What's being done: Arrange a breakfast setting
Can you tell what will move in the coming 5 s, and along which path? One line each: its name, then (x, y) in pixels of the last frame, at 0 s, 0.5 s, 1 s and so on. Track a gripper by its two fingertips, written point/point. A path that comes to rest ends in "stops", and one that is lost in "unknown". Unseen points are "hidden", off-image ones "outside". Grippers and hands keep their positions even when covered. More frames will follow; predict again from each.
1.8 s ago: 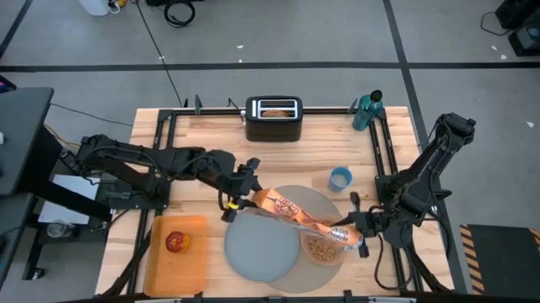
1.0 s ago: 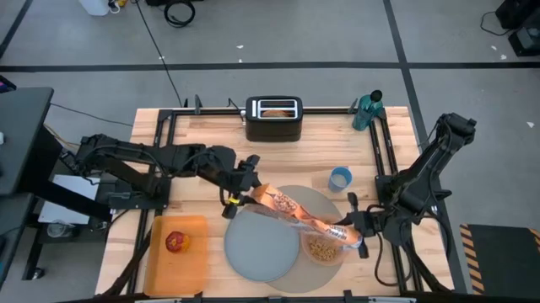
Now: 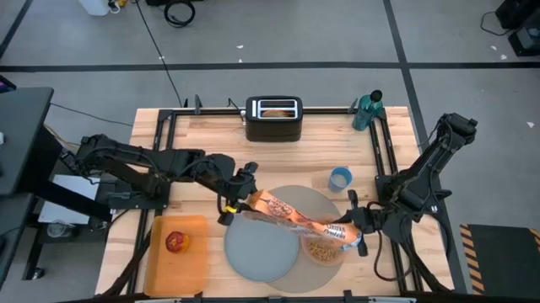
orange Cheerios cereal bag: (300, 219) (300, 215) (300, 217) (300, 215) (299, 216) (297, 216) (291, 215) (287, 223) (289, 220) (287, 214) (286, 215)
robot's left gripper: (266, 203)/(262, 212) (267, 202)/(263, 211) (267, 202)/(264, 211) (267, 202)/(263, 211) (262, 203)/(259, 212) (256, 204)/(252, 212) (246, 200)/(243, 209) (235, 200)/(232, 214) (245, 196)/(240, 211) (238, 192)/(235, 207) (230, 185)/(226, 200)
robot's right gripper: (327, 225)/(327, 225) (326, 226)/(326, 226) (326, 228)/(326, 228) (327, 223)/(327, 223) (326, 226)/(326, 226) (325, 222)/(325, 222) (321, 217)/(321, 217) stops

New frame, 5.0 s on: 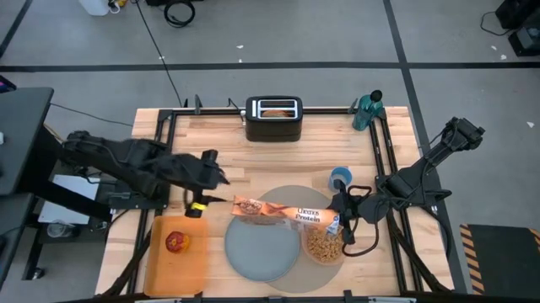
orange Cheerios cereal bag: (286, 215) (286, 215) (286, 217) (285, 217) (284, 216) (281, 215) (284, 214) (294, 211) (274, 188) (236, 143) (219, 123)
robot's left gripper: (230, 185)/(226, 200) (261, 193)/(256, 211) (278, 196)/(273, 220) (282, 193)/(279, 215) (280, 204)/(278, 212) (276, 208)/(276, 209) (272, 210)/(272, 210) (277, 207)/(277, 208) (247, 191)/(247, 191) (214, 153)/(214, 153) (202, 134)/(202, 134)
robot's right gripper: (317, 217)/(317, 217) (317, 217)/(317, 217) (317, 217)/(317, 216) (317, 217)/(317, 216) (316, 217)/(316, 216) (319, 219)/(317, 210) (337, 214)/(334, 202) (358, 203)/(354, 190) (353, 204)/(351, 191) (339, 211)/(339, 198) (329, 212)/(330, 200)

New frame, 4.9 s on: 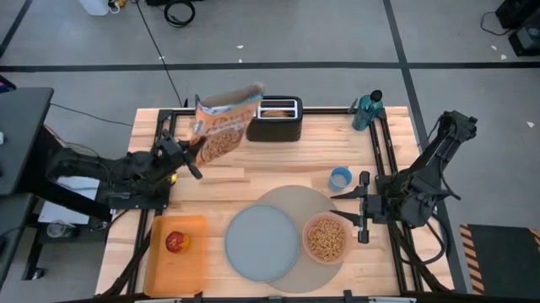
orange Cheerios cereal bag: (223, 126) (206, 112) (193, 109) (180, 105) (170, 101) (170, 103) (171, 107) (171, 111) stops
robot's left gripper: (205, 137)/(205, 138) (193, 128)/(193, 128) (185, 123)/(185, 123) (174, 121)/(174, 121) (167, 120)/(167, 120) (168, 124)/(169, 124) (167, 125)/(176, 125) (162, 119)/(176, 120) (139, 98)/(155, 99) (171, 121)/(174, 138) (200, 152)/(199, 163)
robot's right gripper: (330, 211)/(331, 198) (327, 216)/(327, 203) (327, 216)/(327, 204) (327, 216)/(327, 204) (327, 216)/(327, 204) (327, 216)/(327, 204) (327, 216)/(327, 204) (327, 218)/(327, 206) (326, 216)/(326, 204) (322, 212)/(323, 200) (319, 205)/(320, 193)

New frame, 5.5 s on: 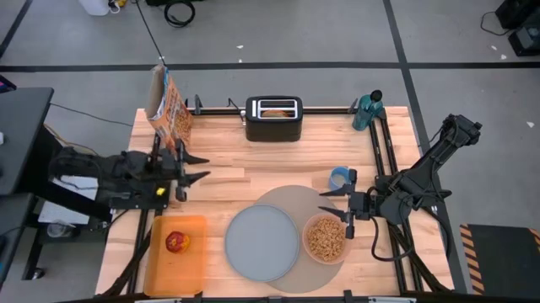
slice of toast: (275, 115) (275, 115) (275, 115) (275, 115) (275, 115) (275, 115) (275, 115) (275, 115) (275, 114) (276, 110) (274, 128)
robot's left gripper: (210, 161)/(211, 171) (217, 173)/(218, 183) (218, 167)/(219, 176) stops
robot's right gripper: (319, 207)/(320, 195) (318, 206)/(319, 195) (295, 171)/(298, 161) (283, 143)/(286, 135) (270, 118)/(272, 110) (272, 112)/(274, 104) (270, 112)/(272, 105) (273, 115)/(275, 108) (275, 112)/(276, 109) (278, 104)/(279, 101) (273, 119)/(274, 116)

